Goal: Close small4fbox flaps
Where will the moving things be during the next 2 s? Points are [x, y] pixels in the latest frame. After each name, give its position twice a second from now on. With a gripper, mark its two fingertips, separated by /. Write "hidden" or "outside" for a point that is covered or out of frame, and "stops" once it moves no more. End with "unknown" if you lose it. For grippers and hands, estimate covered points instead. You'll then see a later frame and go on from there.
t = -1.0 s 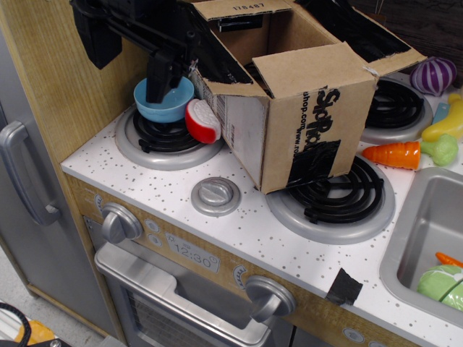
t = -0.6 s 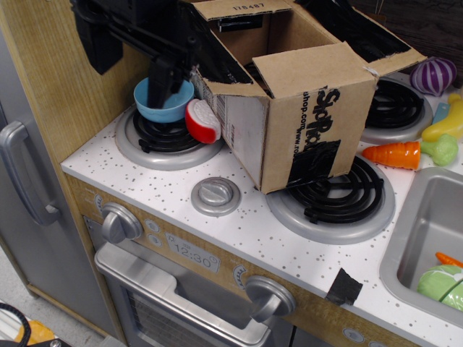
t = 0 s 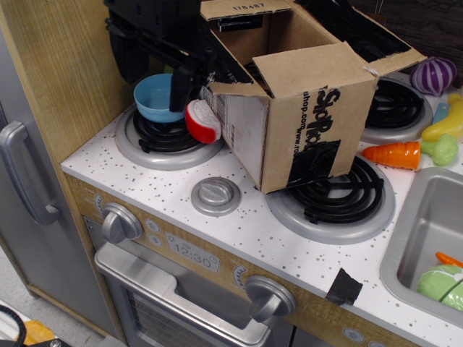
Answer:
black robot gripper: [130, 82]/[176, 111] [167, 37]/[214, 71] [203, 12]/[251, 48] [226, 19]/[271, 54] [252, 26]/[297, 59]

